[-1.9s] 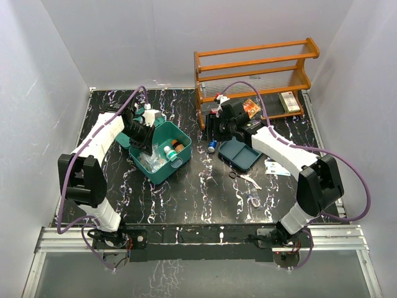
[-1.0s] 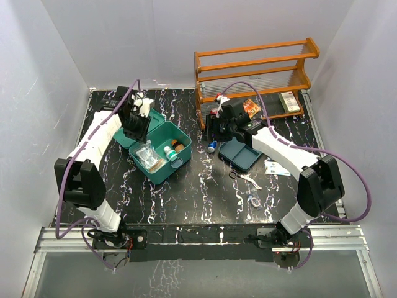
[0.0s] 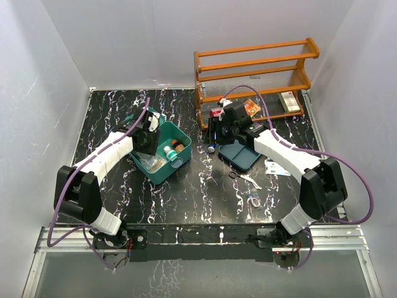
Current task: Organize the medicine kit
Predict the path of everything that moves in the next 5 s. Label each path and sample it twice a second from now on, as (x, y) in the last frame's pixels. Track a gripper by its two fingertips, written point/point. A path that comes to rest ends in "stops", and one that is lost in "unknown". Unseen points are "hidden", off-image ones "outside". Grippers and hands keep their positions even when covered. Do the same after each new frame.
blue and white tube: (213, 142) (213, 142) (213, 142) (213, 142) (213, 142) (213, 142) (214, 143) (211, 139) (198, 123) (190, 118) (189, 117)
robot's left gripper: (143, 151)/(152, 153) (144, 155)/(154, 157) (144, 132)/(157, 134) (132, 118)/(155, 118) (140, 118)/(162, 119) (147, 119)/(168, 120) (151, 115)/(172, 116) (157, 118)/(176, 119) (176, 124)/(189, 124) (184, 122)/(191, 118) (189, 118)/(192, 117)
robot's right gripper: (205, 141)/(215, 141) (206, 141)/(217, 140) (226, 144)/(238, 146) (244, 166)/(259, 172) (224, 151)/(234, 154) (213, 134)/(221, 137) (212, 138)/(221, 141) (211, 138)/(215, 140) (197, 117)/(201, 119) (189, 111)/(191, 113) (187, 110)/(189, 111)

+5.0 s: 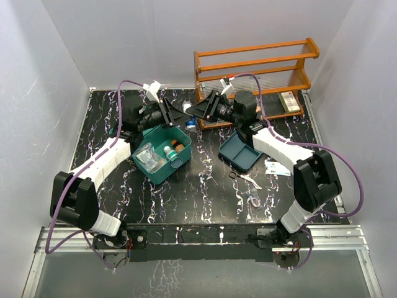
blue and white tube: (189, 117) (180, 121) (169, 123) (168, 127) hidden hidden (164, 145) stops
robot's left gripper: (189, 118)/(191, 117) (183, 125)/(186, 126) (164, 124)/(168, 127) (164, 133)/(167, 136) (161, 138)/(165, 141) (160, 141)/(163, 144) (161, 140)/(164, 143) (164, 124)/(170, 127) (153, 113)/(171, 114) (151, 124)/(173, 123) (154, 127)/(175, 127)
robot's right gripper: (186, 110)/(189, 111) (193, 104)/(199, 108) (216, 114)/(226, 118) (224, 120)/(235, 124) (222, 121)/(232, 125) (223, 123)/(233, 127) (224, 124)/(234, 127) (232, 122)/(242, 127) (252, 147)/(268, 157) (256, 167)/(270, 176) (245, 182)/(263, 190)

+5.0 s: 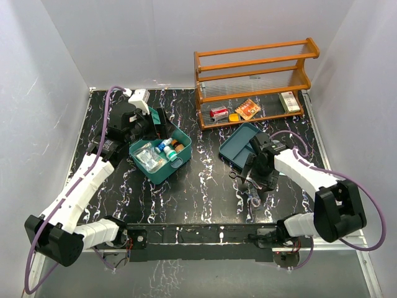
small clear bag with tape roll: (254, 199) (251, 199) (250, 199) (249, 199) (249, 199) (247, 197) (244, 180) (252, 145) (255, 142) (248, 147) (246, 148)
dark teal divided tray: (244, 147) (244, 147) (244, 147) (244, 147) (244, 147) (244, 147) (244, 147) (244, 147) (243, 148) (237, 150) (234, 151)
robot's right gripper: (244, 183)/(263, 190) (239, 193)/(259, 200) (241, 195)/(257, 200) (249, 197)/(257, 200) (247, 201)/(254, 203) (246, 205)/(249, 205) (242, 175)/(243, 176) (257, 145)/(259, 146) (257, 143)/(259, 144) (247, 149)/(249, 150) (248, 146)/(253, 149)

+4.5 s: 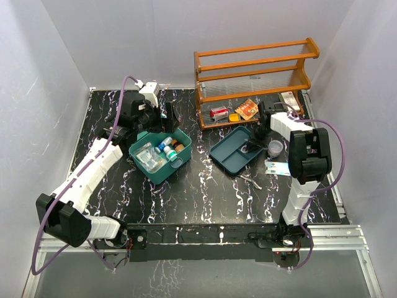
flat white and blue packet: (277, 168) (277, 168) (277, 168) (277, 168) (277, 168) (277, 168) (278, 168) (278, 165) (277, 160) (242, 153) (229, 160)
robot's left gripper: (159, 121)/(180, 123) (159, 121)/(180, 122) (160, 120)/(181, 122) (163, 117)/(182, 120) (153, 109)/(175, 109) (135, 103)/(159, 100) (130, 103)/(155, 100) (125, 102)/(150, 100) (128, 101)/(154, 99) (134, 102)/(158, 99) (136, 109)/(159, 104)
robot's right gripper: (246, 150)/(248, 151) (248, 145)/(254, 148) (254, 142)/(260, 145) (276, 156)/(285, 163) (279, 158)/(284, 166) (279, 164)/(282, 171) (282, 168)/(285, 173) (287, 171)/(288, 172) (285, 160)/(286, 162) (248, 150)/(249, 151) (233, 158)/(234, 159)

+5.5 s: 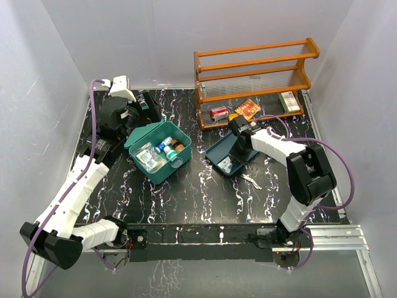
black-handled scissors: (245, 178) (245, 178) (245, 178) (245, 178) (245, 178) (245, 178) (245, 178) (240, 181) (231, 189) stops
robot's right gripper: (233, 162)/(234, 163) (232, 160)/(235, 162) (232, 154)/(237, 157) (226, 161)/(230, 162) (234, 152)/(238, 155) (253, 171)/(256, 173) (245, 169)/(248, 171) (236, 173)/(238, 173) (227, 184)/(230, 184) (227, 183)/(236, 183) (223, 188)/(234, 185)

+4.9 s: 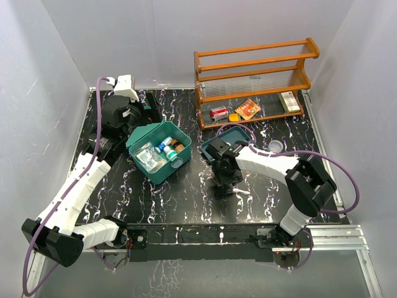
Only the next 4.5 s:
robot's right gripper: (223, 187)/(233, 184) (225, 197)/(237, 192) (217, 190)/(230, 182) (213, 188)/(224, 182) (213, 192)/(225, 183) (218, 193)/(226, 187) (219, 188)/(226, 183) (212, 178)/(223, 176) (217, 182)/(228, 178) (218, 187)/(227, 181)

